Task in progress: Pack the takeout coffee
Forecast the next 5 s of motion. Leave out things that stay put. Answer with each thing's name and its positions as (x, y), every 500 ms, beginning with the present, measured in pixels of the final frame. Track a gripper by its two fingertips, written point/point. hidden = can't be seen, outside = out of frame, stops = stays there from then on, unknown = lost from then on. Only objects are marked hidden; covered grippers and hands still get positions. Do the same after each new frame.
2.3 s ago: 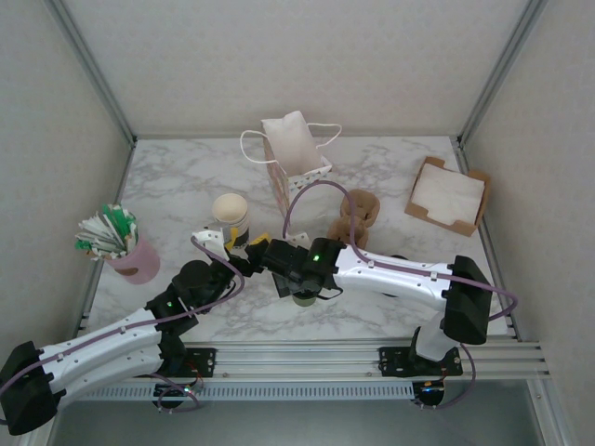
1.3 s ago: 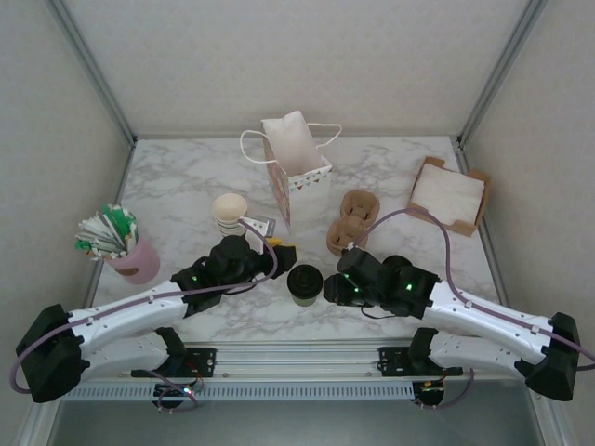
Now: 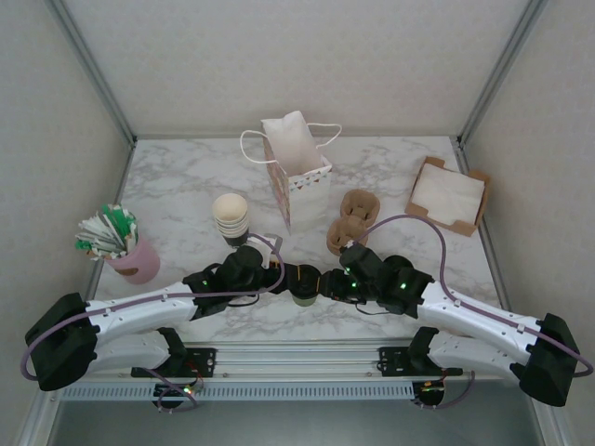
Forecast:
green coffee cup with black lid: (304, 284) (303, 284) (302, 283) (301, 282) (299, 280) (297, 279) (299, 278) (301, 278) (299, 277) stops
robot's left gripper: (284, 265)/(297, 268) (284, 267)/(297, 270) (284, 266)/(297, 269) (283, 265)/(296, 268) (281, 264)/(294, 265) (278, 264)/(291, 266) (273, 266)/(290, 268) stops
robot's right gripper: (320, 286)/(328, 288) (318, 285)/(326, 288) (317, 286)/(324, 288) (315, 285)/(322, 287) (312, 284)/(319, 286) (313, 279)/(321, 281) (315, 271)/(325, 272) (321, 278)/(333, 279) (315, 283)/(325, 285) (312, 280)/(321, 283) (309, 278)/(317, 281)

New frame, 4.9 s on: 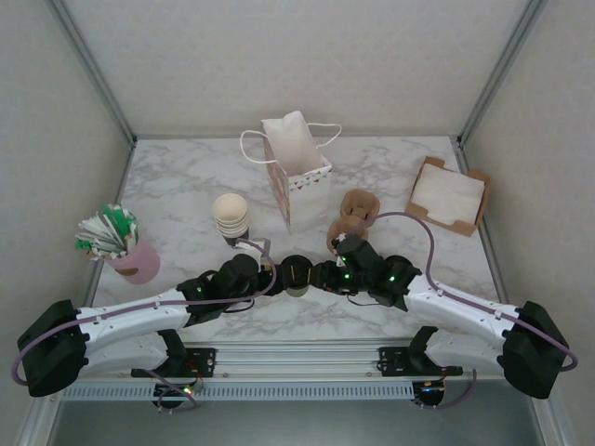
green coffee cup with black lid: (297, 275) (293, 272) (292, 270) (296, 269) (298, 269) (296, 268) (294, 267) stops
robot's left gripper: (272, 268)/(290, 269) (270, 265)/(288, 266) (271, 266)/(290, 267) (271, 264)/(291, 265) (274, 265)/(290, 266) (275, 267)/(290, 267) (276, 267)/(290, 267) (275, 266)/(289, 266) (274, 265)/(288, 265) (273, 262)/(287, 262) (267, 260)/(280, 259)
robot's right gripper: (310, 279)/(317, 281) (308, 273)/(314, 275) (308, 268)/(318, 269) (310, 263)/(323, 265) (313, 273)/(319, 275) (310, 271)/(317, 273) (307, 270)/(313, 272) (305, 269)/(310, 271) (304, 267)/(310, 269) stops

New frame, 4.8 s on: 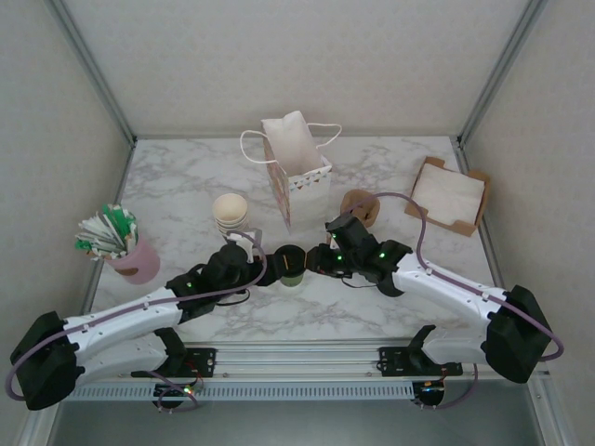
robot's left gripper: (270, 259)/(284, 258) (264, 260)/(276, 258) (267, 260)/(276, 259) (265, 260)/(275, 258) (263, 257)/(277, 255) (234, 231)/(261, 227) (221, 223)/(249, 219) (233, 208)/(266, 202) (249, 158)/(286, 152) (225, 195)/(260, 188) (223, 205)/(257, 197)
robot's right gripper: (307, 263)/(314, 265) (304, 265)/(310, 266) (301, 264)/(306, 265) (301, 264)/(307, 266) (300, 254)/(312, 255) (315, 251)/(349, 247) (336, 253)/(374, 248) (338, 240)/(375, 236) (354, 224)/(384, 228) (345, 222)/(372, 226) (345, 224)/(364, 227)

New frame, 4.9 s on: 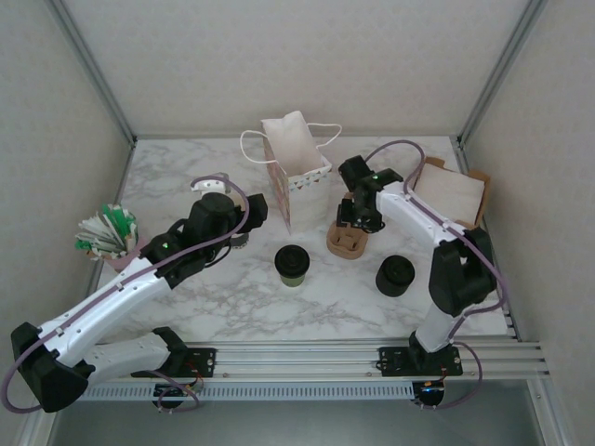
brown pulp cup carrier: (353, 222) (353, 222) (353, 222) (353, 222) (353, 222) (353, 222) (354, 224) (358, 224) (362, 219) (368, 213) (370, 205)
robot's left gripper: (223, 205)/(257, 197) (223, 206)/(257, 198) (224, 206)/(258, 198) (224, 206)/(258, 198) (224, 206)/(258, 198) (224, 206)/(257, 198) (224, 205)/(258, 198) (224, 205)/(258, 197) (224, 205)/(258, 197) (195, 157)/(227, 142) (192, 114)/(211, 99)
robot's right gripper: (345, 224)/(364, 227) (344, 216)/(362, 221) (345, 219)/(362, 223) (348, 217)/(364, 222) (348, 219)/(363, 223) (348, 220)/(362, 223) (350, 221)/(360, 223) (354, 224)/(365, 225) (358, 221)/(369, 223) (364, 213)/(374, 214) (366, 207)/(377, 209)

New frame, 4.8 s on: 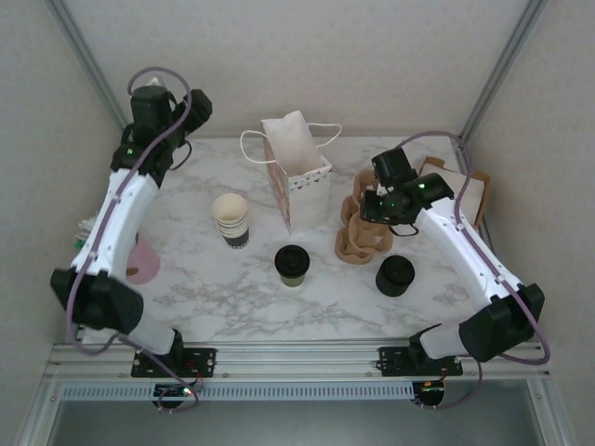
white paper bag with handles: (297, 173) (297, 173) (299, 174) (306, 182) (314, 195) (321, 206) (325, 216) (327, 224) stops
brown pulp cup carrier: (371, 211) (368, 196) (368, 184) (370, 181) (372, 181) (368, 180) (354, 176) (339, 171) (329, 165) (322, 167) (322, 179)
robot's left gripper: (179, 116)/(201, 99) (221, 116)/(236, 104) (266, 138)/(279, 131) (278, 171)/(291, 166) (298, 176)/(311, 172) (309, 191)/(322, 188) (314, 187)/(329, 184) (289, 147)/(310, 140) (247, 143)/(269, 133) (247, 164)/(267, 159) (257, 185)/(274, 182)
robot's right gripper: (367, 213)/(378, 214) (364, 197)/(376, 198) (364, 184)/(375, 185) (364, 183)/(375, 184) (368, 183)/(378, 185) (369, 185)/(379, 186) (357, 181)/(366, 183) (337, 174)/(345, 175) (328, 167)/(336, 167) (320, 172)/(327, 171) (318, 184)/(325, 184)

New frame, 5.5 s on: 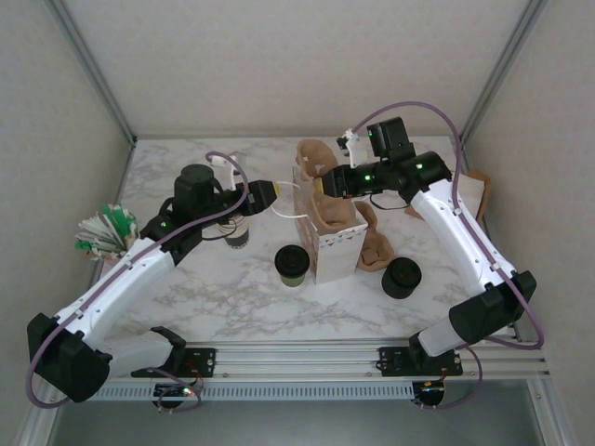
brown pulp cup carrier: (324, 185) (326, 189) (328, 192) (329, 197) (330, 201) (332, 204) stops
robot's right gripper: (322, 187)/(329, 187) (327, 191)/(334, 191) (324, 199)/(331, 198) (328, 199)/(336, 197) (327, 208)/(334, 206) (327, 212)/(335, 210) (328, 215)/(336, 213) (332, 213)/(339, 211) (332, 214)/(339, 212) (332, 212)/(340, 211) (326, 210)/(335, 208)

